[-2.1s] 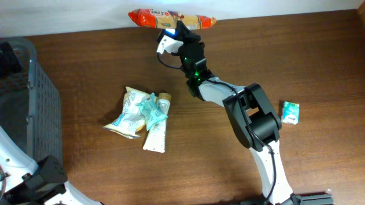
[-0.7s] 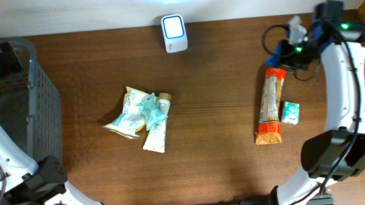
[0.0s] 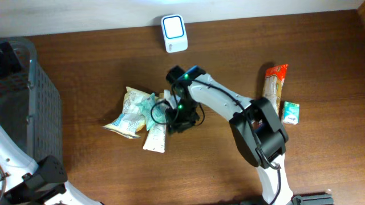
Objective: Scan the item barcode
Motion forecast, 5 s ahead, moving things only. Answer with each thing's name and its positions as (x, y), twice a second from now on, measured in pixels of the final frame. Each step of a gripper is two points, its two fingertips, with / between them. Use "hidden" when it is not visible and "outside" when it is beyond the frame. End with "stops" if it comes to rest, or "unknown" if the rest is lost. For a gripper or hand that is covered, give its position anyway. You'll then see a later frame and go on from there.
white tube with gold cap: (158, 123) (161, 122) (172, 120) (178, 119) (185, 102) (195, 64) (191, 38) (200, 36) (231, 73) (255, 102) (255, 102)
teal wipes packet: (152, 112) (143, 103) (152, 107) (155, 110) (155, 110) (159, 112) stops
robot's right gripper: (173, 132)/(181, 131) (164, 119)/(167, 119) (195, 128)/(204, 128) (184, 125)/(193, 126) (184, 121)/(184, 121) (204, 85)/(204, 85) (204, 20)/(204, 20) (204, 24)/(204, 24) (247, 73)/(248, 73) (255, 99)/(274, 100) (165, 107)/(177, 103)

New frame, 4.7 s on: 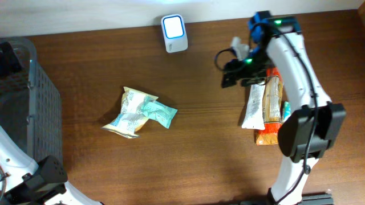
teal wipes packet: (159, 112) (159, 112) (163, 118) (175, 97) (187, 76) (192, 59) hidden (193, 8) (241, 46) (293, 95) (300, 93)
cream snack bag: (132, 113) (132, 113) (132, 113) (132, 113) (132, 113) (132, 113) (132, 113) (132, 113) (132, 113) (132, 113) (141, 112)
robot's right gripper: (226, 88)/(243, 87) (158, 112)/(163, 110) (193, 104)/(203, 102) (167, 117)/(175, 115) (210, 70)/(211, 70) (218, 52)/(219, 52) outside (191, 11)/(191, 11) (273, 68)/(273, 68) (286, 87)/(299, 91) (156, 103)/(169, 100)

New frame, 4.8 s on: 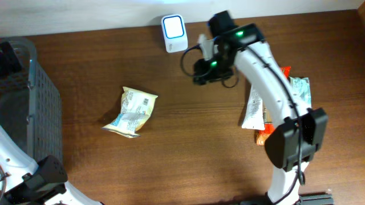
cream snack bag: (132, 113) (154, 112) (177, 111) (186, 115) (179, 116) (182, 93) (193, 59) (198, 32) (196, 16) (204, 15) (255, 63)
robot's right gripper: (197, 82)/(210, 80) (110, 125)/(122, 114) (173, 109)/(186, 103) (186, 102)/(192, 84) (198, 94)/(208, 95) (184, 102)/(185, 102) (229, 33)/(230, 33) outside (197, 6)/(197, 6) outside (310, 60)/(310, 60)

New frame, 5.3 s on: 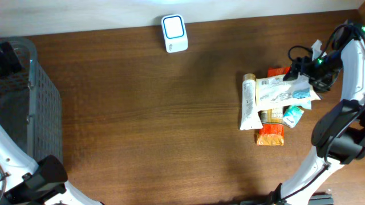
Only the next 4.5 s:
robot's left gripper: outside/(30, 50) outside/(30, 50) outside/(30, 50) outside/(30, 50) outside/(30, 50) (14, 62)/(51, 48) (68, 56)/(101, 52) (88, 117)/(119, 118) (88, 129)/(120, 131) (88, 129)/(120, 131)
robot's right gripper: (292, 83)/(311, 93) (268, 83)/(303, 79) (279, 94)/(320, 87) (251, 126)/(281, 120) stops

